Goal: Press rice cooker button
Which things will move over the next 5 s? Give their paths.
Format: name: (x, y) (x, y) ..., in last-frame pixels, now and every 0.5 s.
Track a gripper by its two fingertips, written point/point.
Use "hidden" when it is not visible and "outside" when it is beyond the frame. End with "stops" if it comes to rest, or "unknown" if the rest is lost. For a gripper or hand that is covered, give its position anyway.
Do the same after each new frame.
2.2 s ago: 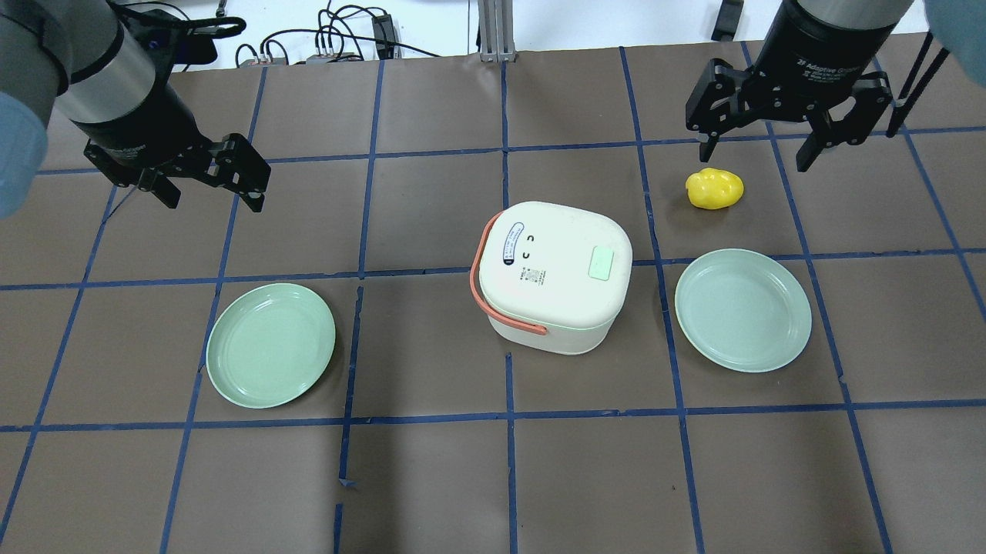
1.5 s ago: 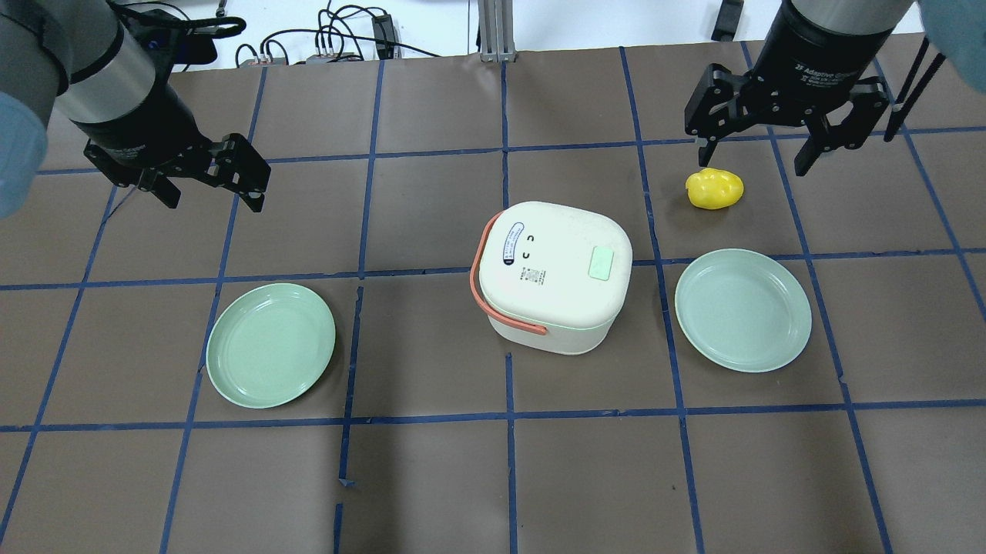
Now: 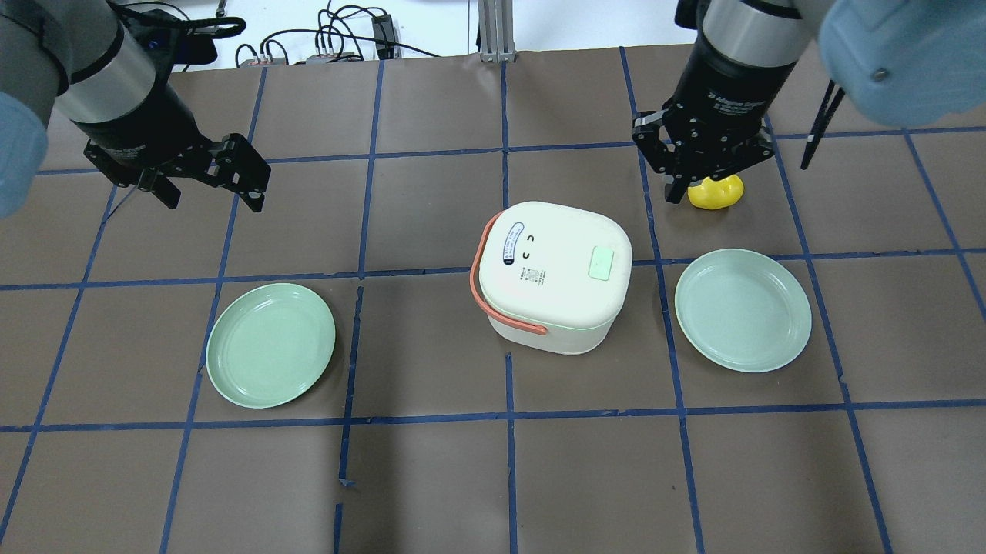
robot's right gripper: (652, 205)/(653, 205) (626, 239)/(626, 239) (607, 259)/(608, 259) stops

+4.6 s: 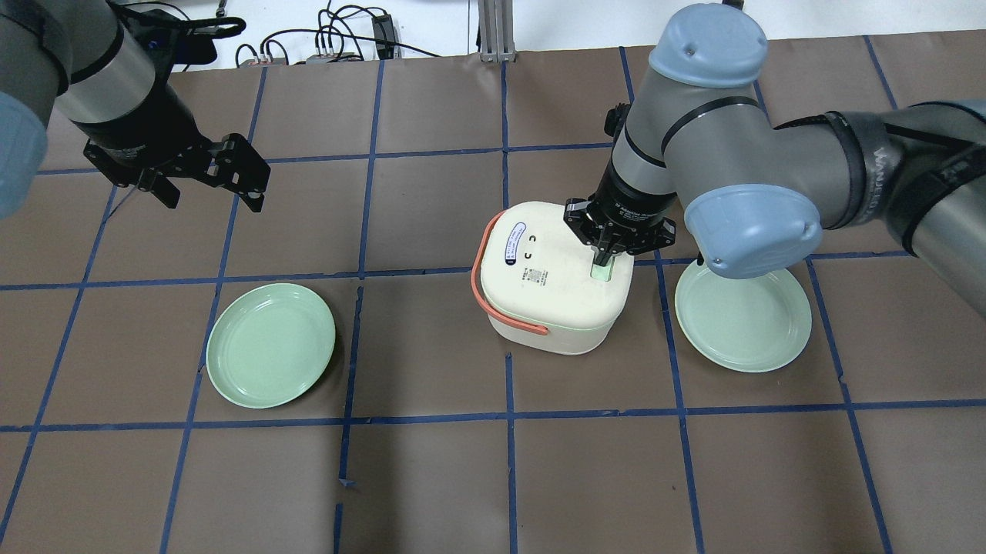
robot's right gripper: (601, 258)/(602, 259) (600, 256)/(602, 257) (599, 257)/(601, 257) (599, 259)/(601, 260) (598, 255)/(602, 255) (599, 242)/(604, 243) (613, 210)/(625, 213) (673, 176)/(711, 180) (733, 152)/(805, 148) (732, 138)/(818, 139) (712, 134)/(799, 129)

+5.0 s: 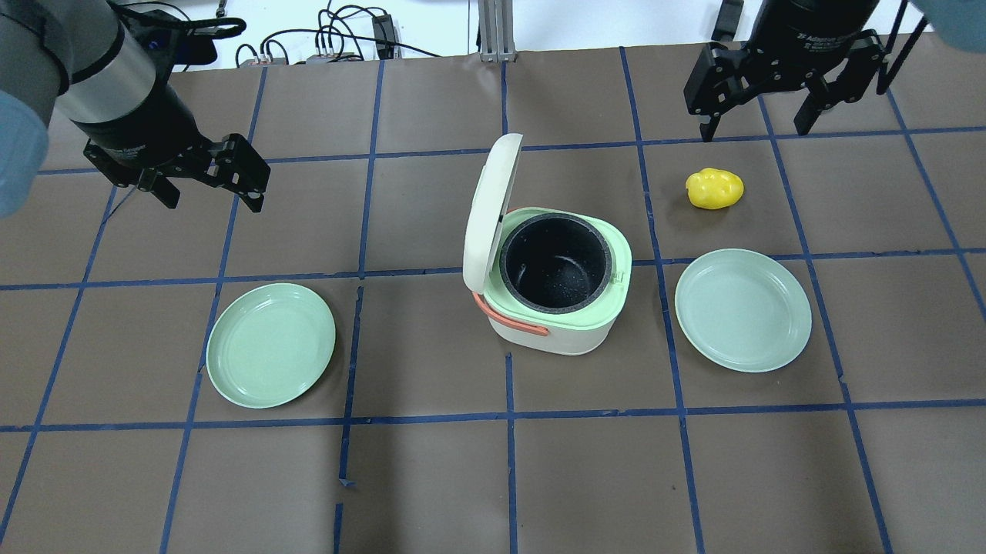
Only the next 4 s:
robot's right gripper: (709, 134)/(797, 128) (684, 144)/(770, 139) (682, 159)/(769, 155) stops

